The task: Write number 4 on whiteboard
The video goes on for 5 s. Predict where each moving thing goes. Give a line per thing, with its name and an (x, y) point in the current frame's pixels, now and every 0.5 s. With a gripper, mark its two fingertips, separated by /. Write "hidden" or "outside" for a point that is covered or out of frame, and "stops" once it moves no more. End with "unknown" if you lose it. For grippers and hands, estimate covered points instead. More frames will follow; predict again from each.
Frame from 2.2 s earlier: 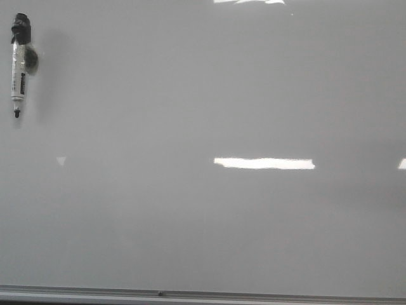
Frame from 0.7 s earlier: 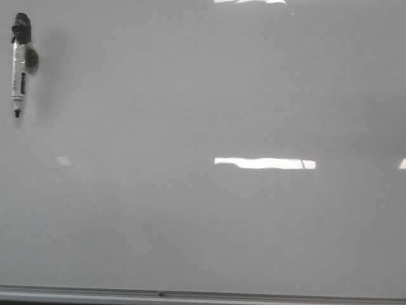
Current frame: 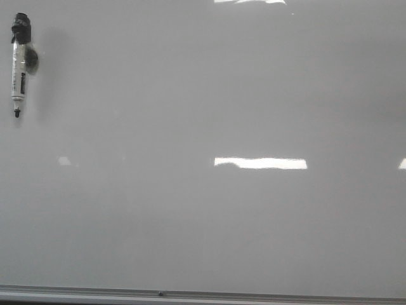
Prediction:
black and white marker with taped magnet: (20, 62) (20, 62) (20, 62) (20, 62) (20, 62) (17, 61) (12, 60) (13, 16) (117, 21) (173, 28) (198, 29)
left gripper: outside outside outside (6, 60)/(3, 46) (29, 76)/(12, 65) (33, 74)/(16, 76) (31, 66)/(18, 84) (9, 32)/(3, 44) (93, 57)/(103, 46) (144, 71)/(160, 53) (169, 74)/(187, 55)
right gripper: outside outside outside outside outside outside outside outside (402, 12)/(391, 2) (340, 20)/(322, 7) (266, 29)/(241, 12)

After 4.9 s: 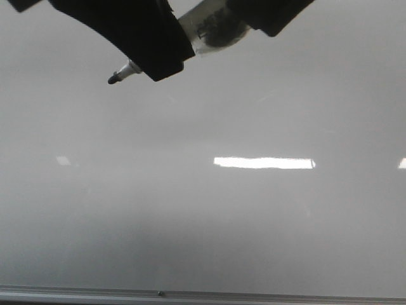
black and white marker with taped magnet: (198, 29) (200, 30) (242, 16) (322, 16) (377, 13) (333, 3) (299, 12) (284, 37) (264, 76) (324, 66) (292, 49)
left gripper: (169, 74)/(187, 55) (168, 75)/(186, 56) (112, 43)/(129, 23) outside outside outside outside outside outside outside outside
right gripper: (266, 29)/(241, 13) (266, 25)/(242, 9) (311, 14)/(292, 2) outside outside (370, 6)/(358, 2) (320, 20)/(312, 11) (303, 46)/(295, 37) (286, 85)/(276, 74) (349, 75)/(339, 64) (315, 62)/(305, 51)

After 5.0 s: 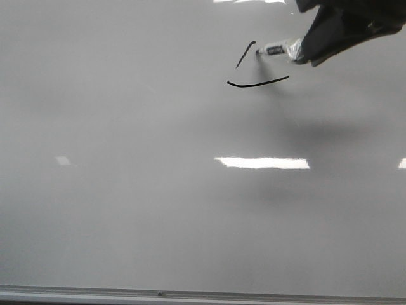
black and white marker with taped magnet: (290, 48) (297, 94) (317, 50) (330, 54) (332, 58) hidden hidden hidden (1, 51) stops
left gripper: outside outside outside (221, 74)/(241, 55) (303, 120)/(329, 94) outside outside outside (16, 50)/(4, 71) outside outside
right gripper: (312, 61)/(303, 50) (334, 110)/(318, 96) (375, 64)/(358, 40) (405, 60)/(391, 27) (405, 62)/(391, 29) outside outside outside outside outside outside

